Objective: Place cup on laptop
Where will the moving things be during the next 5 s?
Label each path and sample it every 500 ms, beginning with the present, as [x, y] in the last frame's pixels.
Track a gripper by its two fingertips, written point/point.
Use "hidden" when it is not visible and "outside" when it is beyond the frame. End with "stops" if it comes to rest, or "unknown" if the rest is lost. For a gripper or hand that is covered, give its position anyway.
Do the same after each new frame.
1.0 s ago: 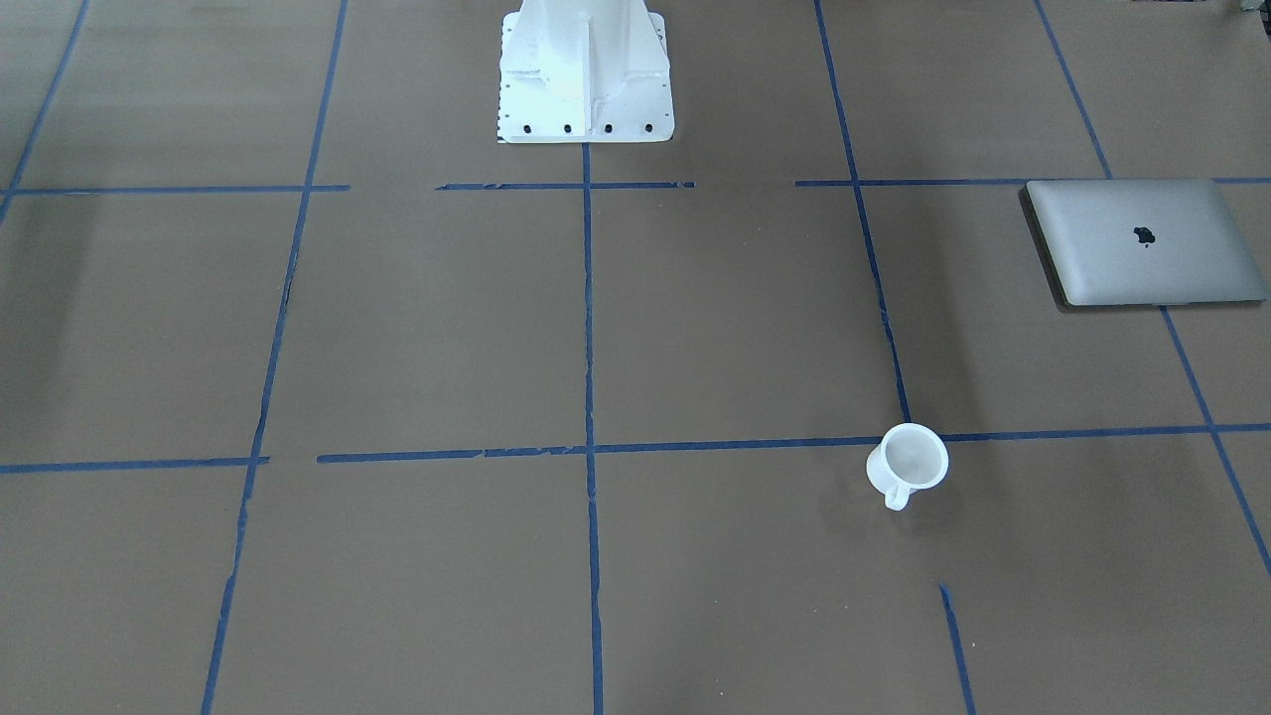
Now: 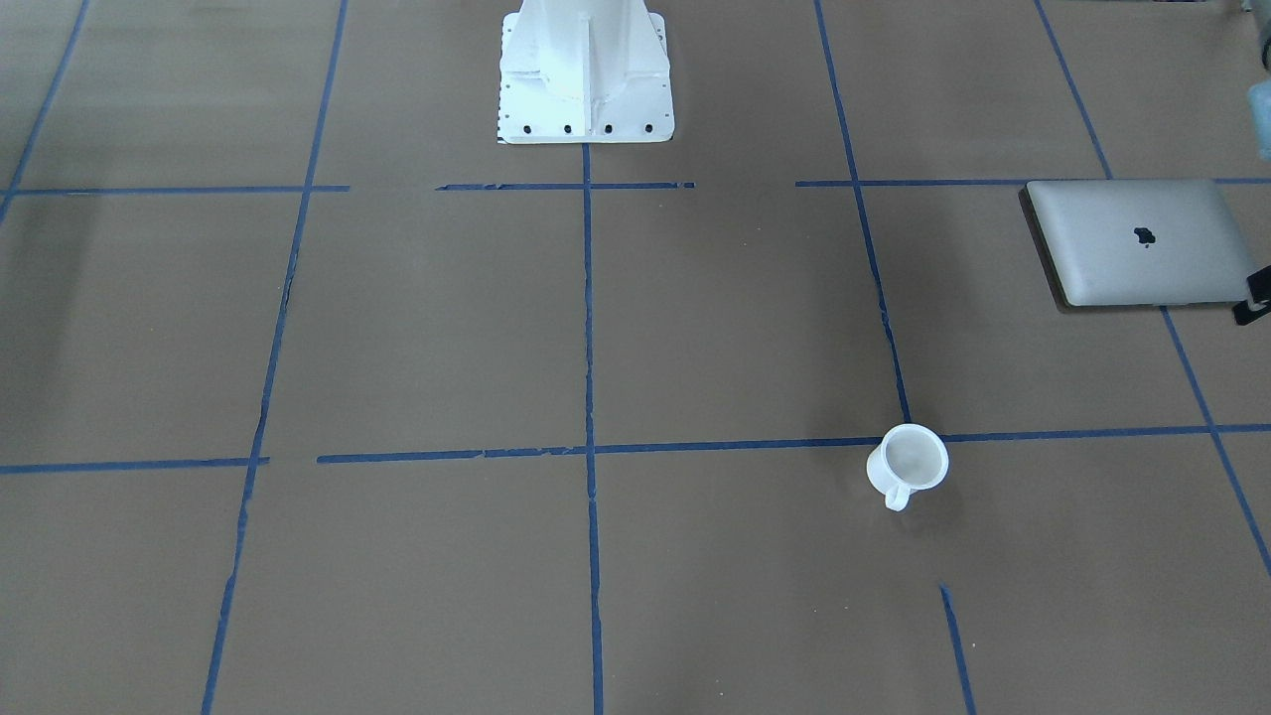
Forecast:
white cup with handle: [908, 463] [908, 463] [908, 463] [908, 463] [908, 463] [908, 463] [924, 454] [962, 435] [1004, 405] [1059, 339] [1114, 272]
black robot gripper: [1239, 316]/[1253, 284] [1119, 411]/[1126, 384] [1000, 487]/[1002, 464] [908, 515]/[910, 493] [900, 509]/[902, 488] [892, 504]/[894, 483] [906, 492]/[907, 472] [948, 474]/[948, 453] [993, 445]/[994, 423] [1053, 376]/[1057, 356] [1112, 307]/[1120, 288]

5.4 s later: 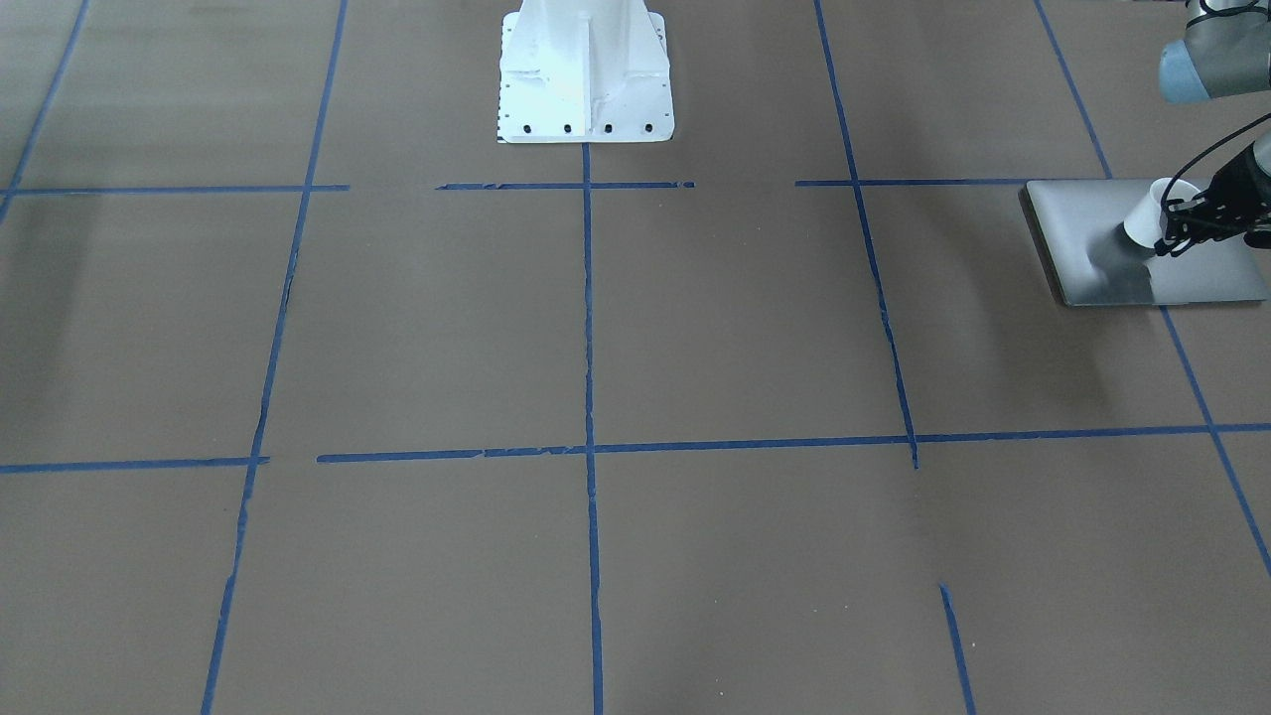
black robot gripper: [1164, 248]/[1174, 230] [1177, 265]/[1186, 244] [1191, 282]/[1199, 257] outside outside outside outside outside outside outside outside

